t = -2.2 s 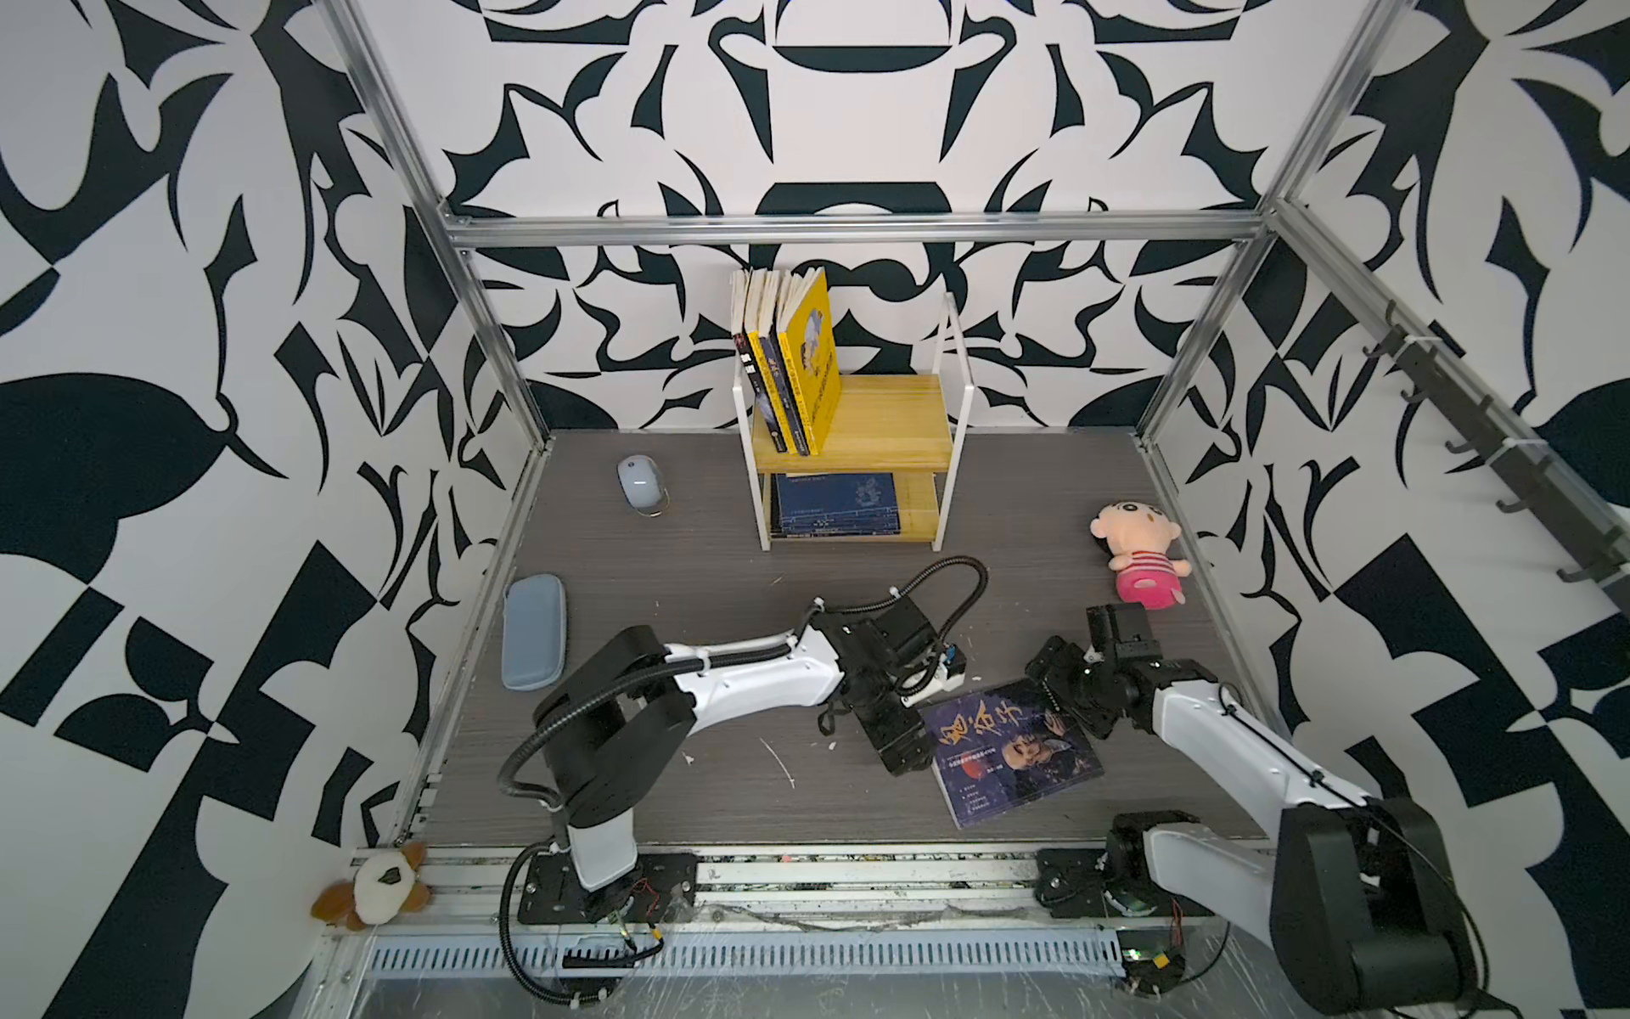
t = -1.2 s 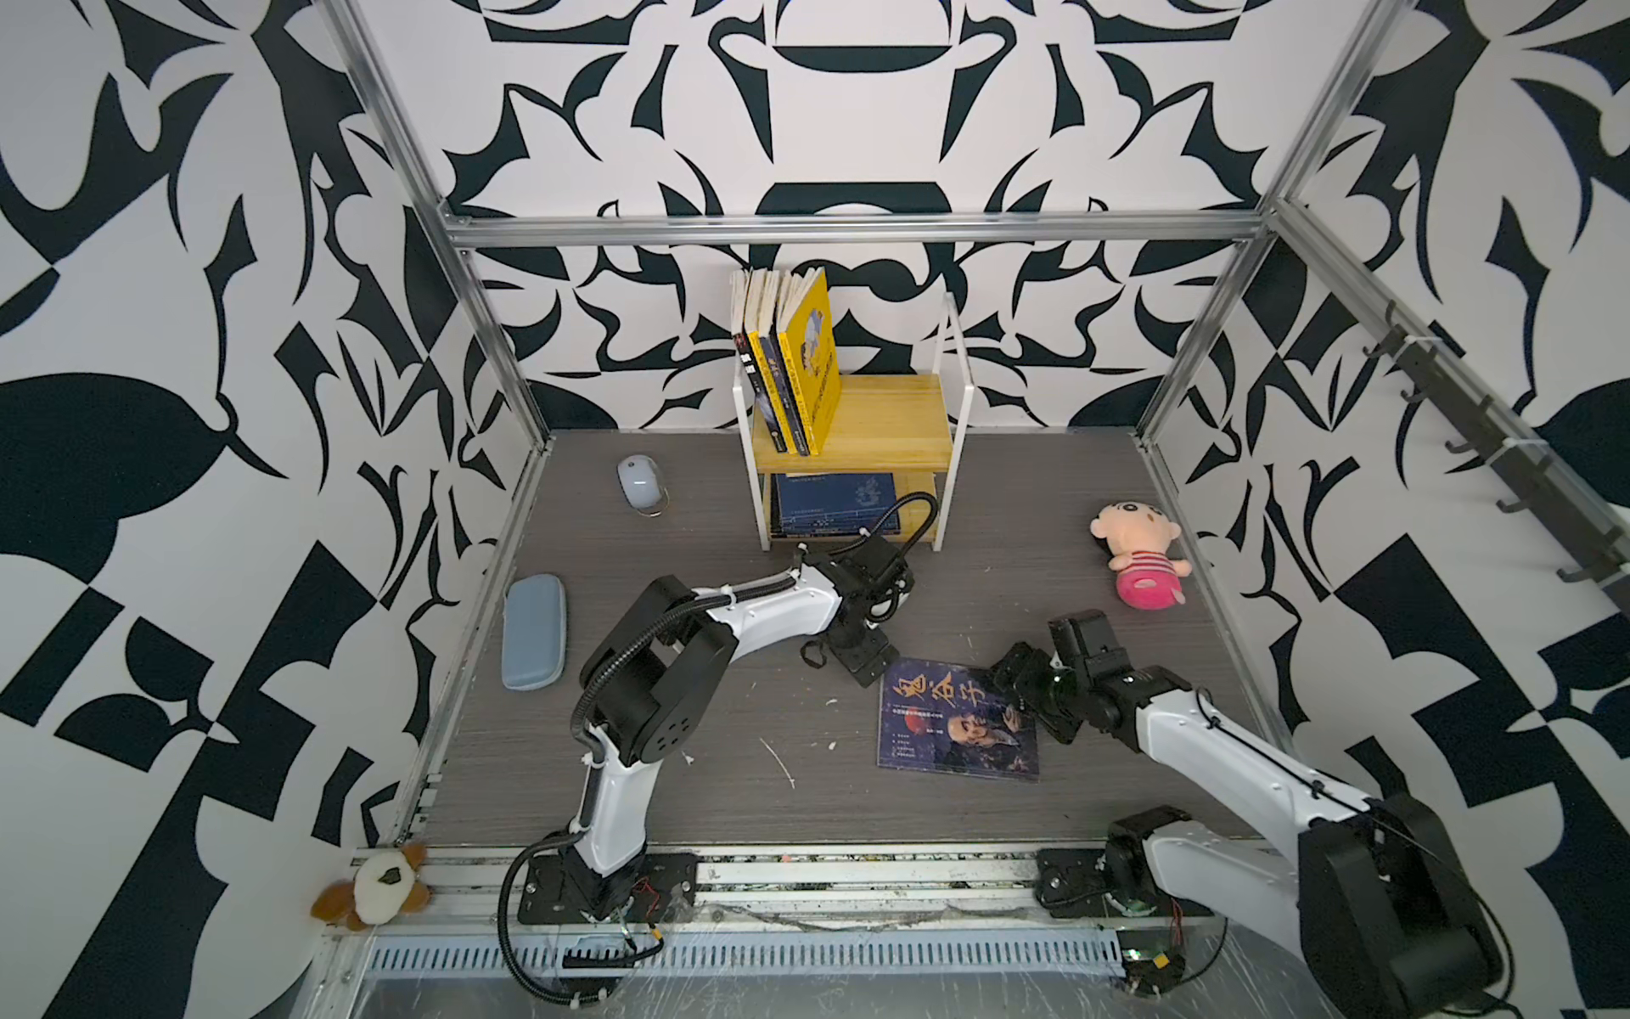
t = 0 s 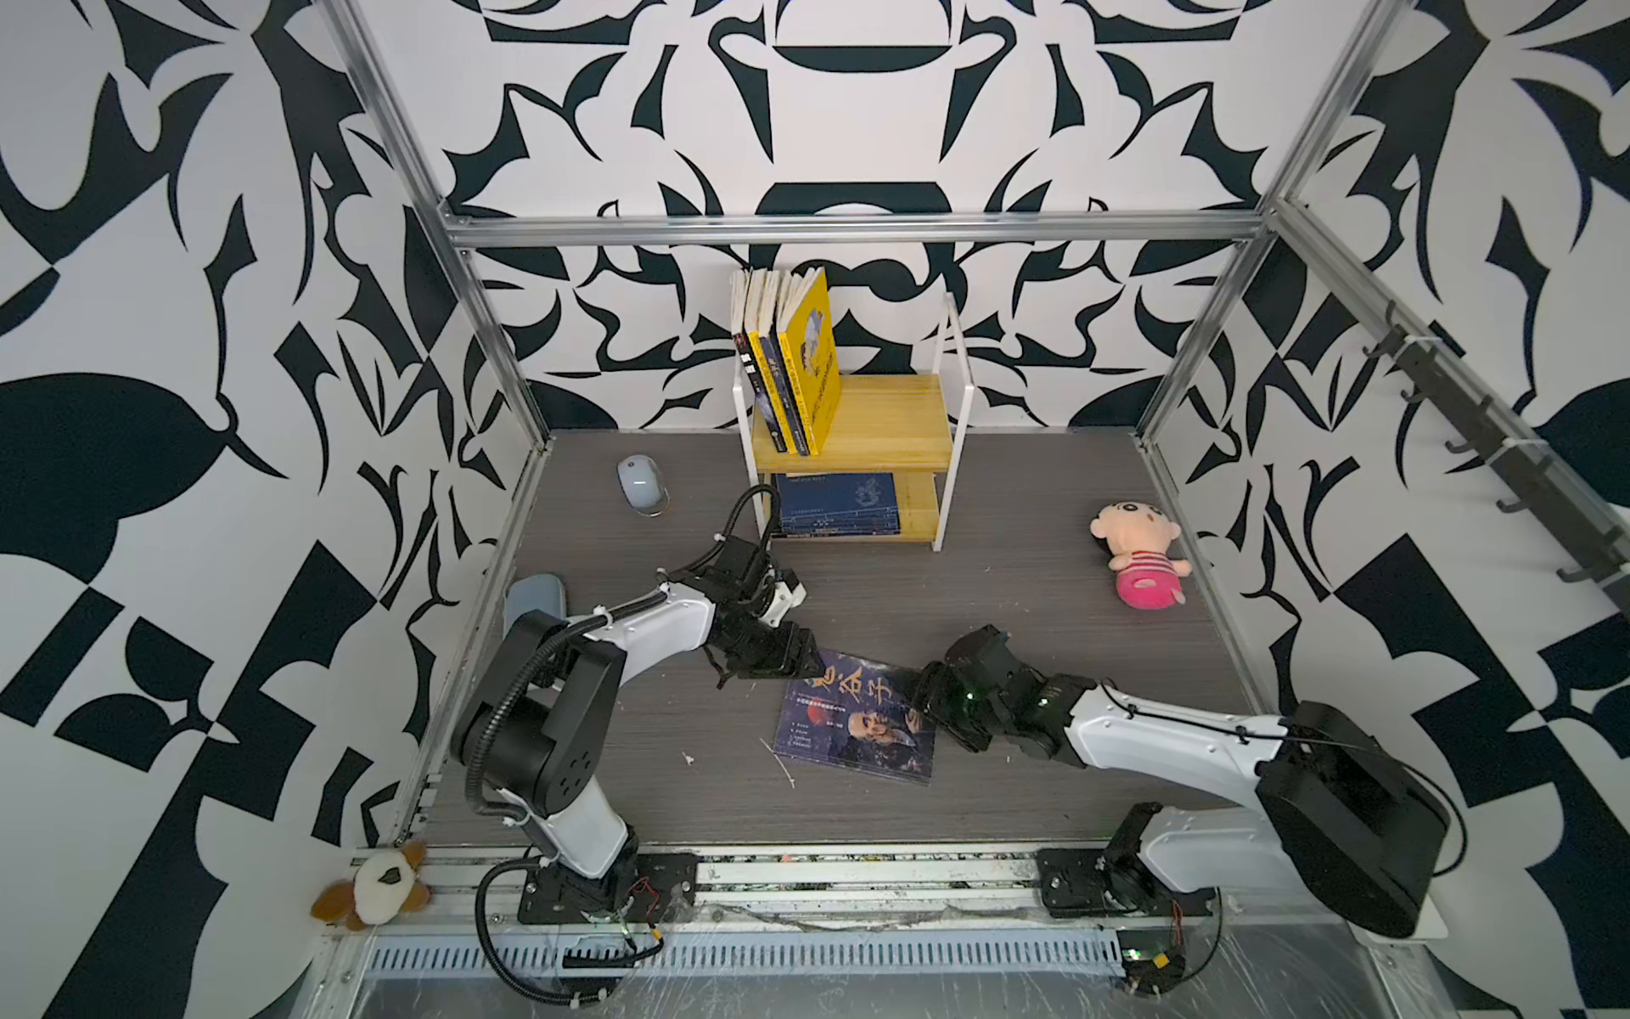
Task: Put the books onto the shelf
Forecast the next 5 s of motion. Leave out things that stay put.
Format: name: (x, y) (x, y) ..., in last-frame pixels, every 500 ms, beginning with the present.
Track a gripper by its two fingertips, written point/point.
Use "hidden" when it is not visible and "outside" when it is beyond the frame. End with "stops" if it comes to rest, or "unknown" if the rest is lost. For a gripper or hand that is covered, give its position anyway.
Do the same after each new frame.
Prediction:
purple illustrated book: (856, 713) (854, 701) (852, 686) (848, 678) (845, 674) (836, 663) (842, 591) (868, 454) (890, 327) (866, 337) (835, 349)
robot's left gripper: (788, 673)/(824, 673) (816, 668)/(827, 665) (808, 649)/(811, 648) (806, 646)/(808, 645) (805, 647)/(808, 646) (753, 610)/(791, 596) (657, 578)/(708, 562) (611, 579)/(667, 564) stops
robot's right gripper: (905, 694)/(938, 720) (900, 692)/(932, 716) (915, 676)/(968, 674) (841, 731)/(862, 681) (824, 734)/(831, 695) (825, 694)/(826, 691) (837, 623)/(839, 620) (881, 450)/(885, 449) (890, 358)/(894, 358) (861, 366)/(865, 366) (828, 369)/(832, 369)

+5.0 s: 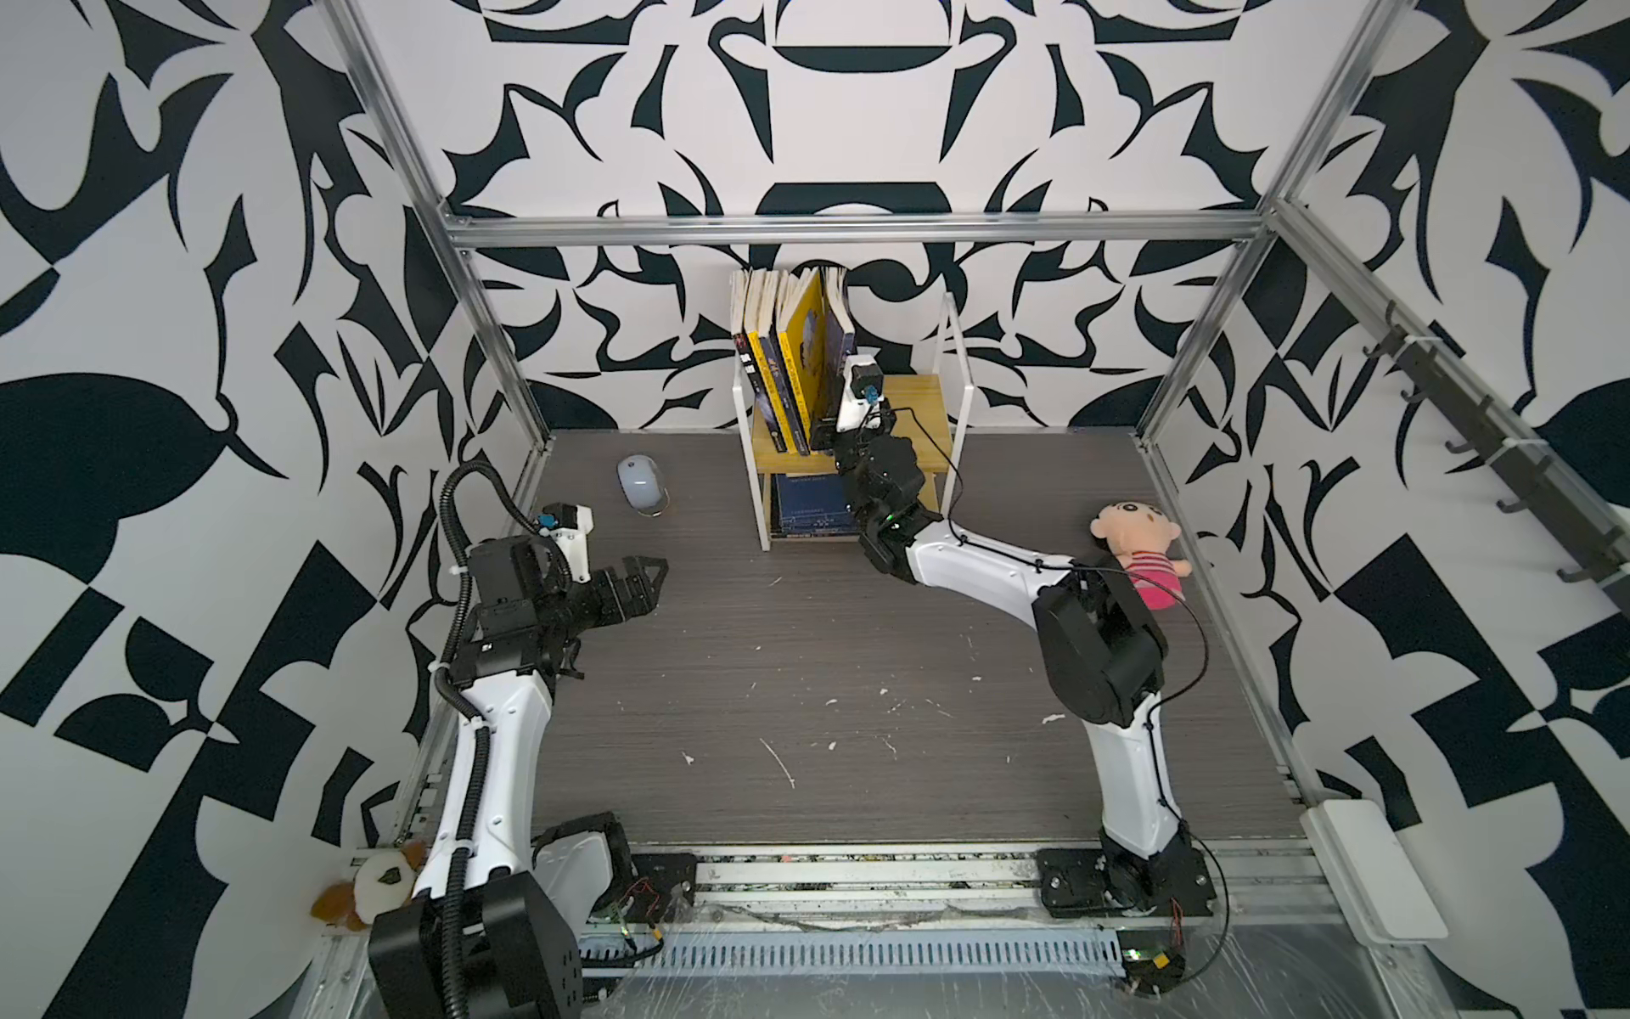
robot's left gripper: (608, 576)/(664, 564) (607, 576)/(664, 564) (607, 575)/(664, 564) (603, 575)/(660, 563) (602, 575)/(659, 563) (602, 574)/(659, 561) (603, 573)/(659, 560) (603, 573)/(659, 560) (603, 573)/(659, 560) (602, 572)/(659, 559) (589, 548)/(652, 543)
robot's right gripper: (830, 369)/(834, 368) (824, 363)/(828, 362) (821, 367)/(825, 366) (799, 394)/(819, 387) (811, 411)/(833, 401) (891, 353)/(893, 353) (870, 363)/(871, 363) (838, 368)/(839, 367) (842, 373)/(844, 373) (873, 338)/(875, 337) (910, 385)/(987, 356)

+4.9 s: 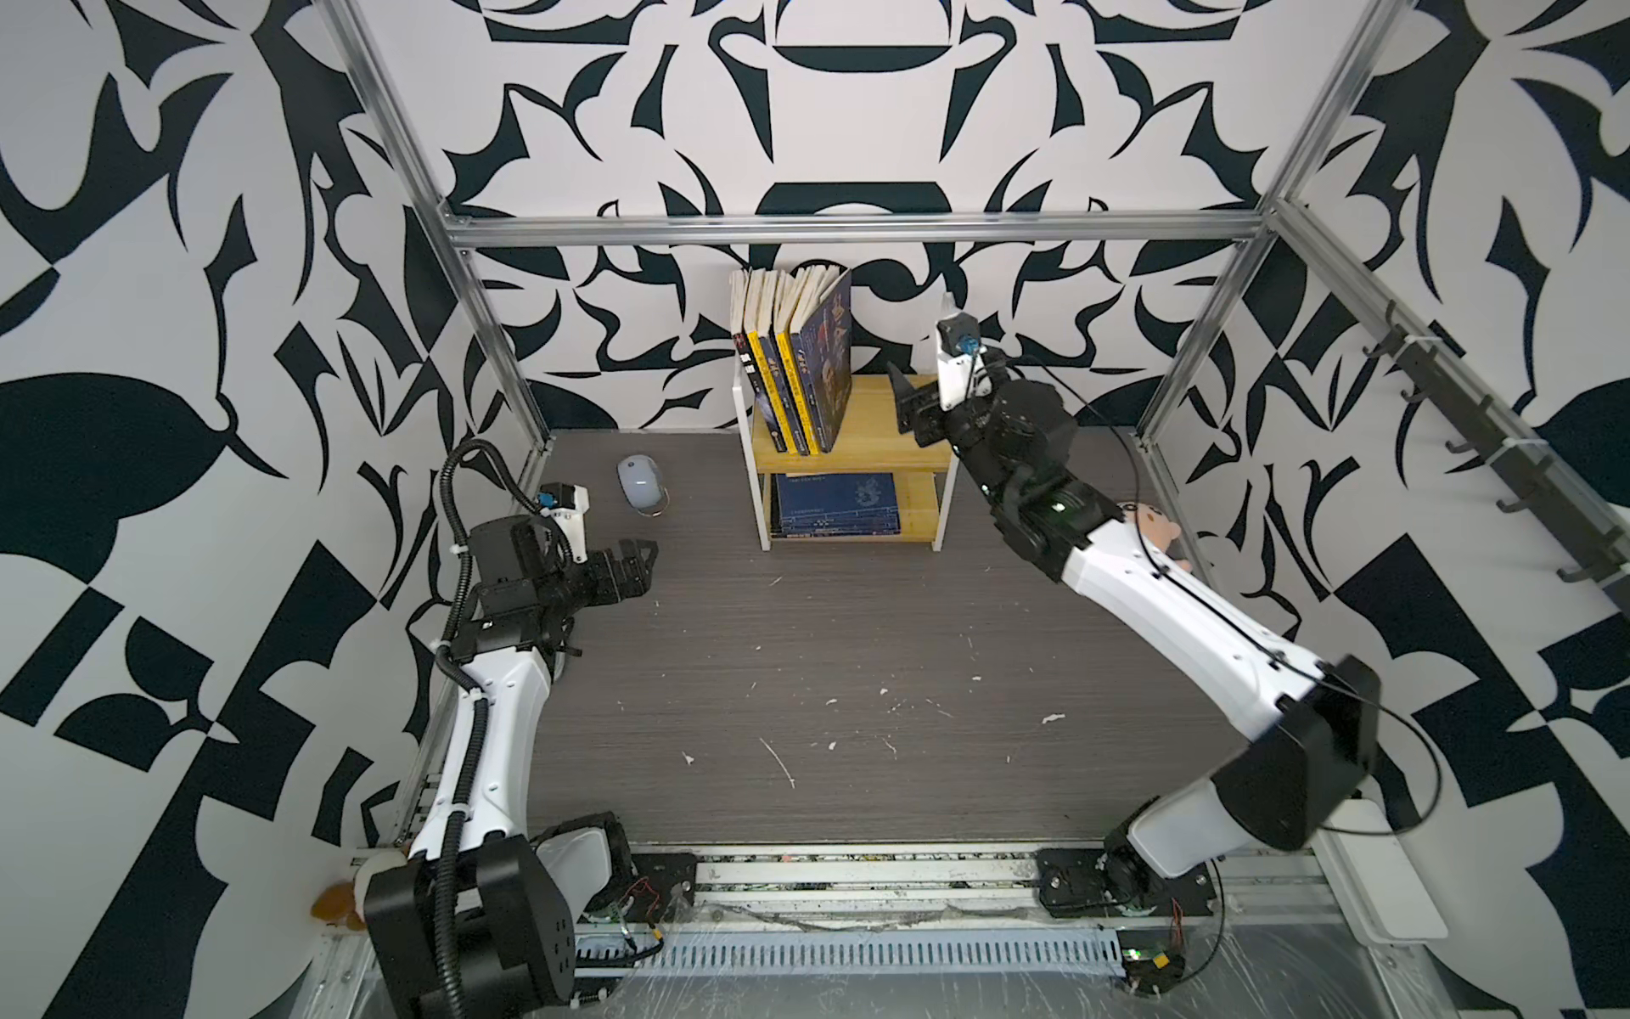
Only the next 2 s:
robot's left gripper: (593, 554)/(654, 546) (601, 560)/(663, 560) (634, 583)/(694, 591) (603, 578)/(665, 575) (599, 578)/(661, 572)
robot's right gripper: (892, 365)/(953, 341) (990, 502)/(1068, 480) (1034, 585)/(1106, 583) (1041, 592)/(1107, 597) (1042, 579)/(1108, 587)

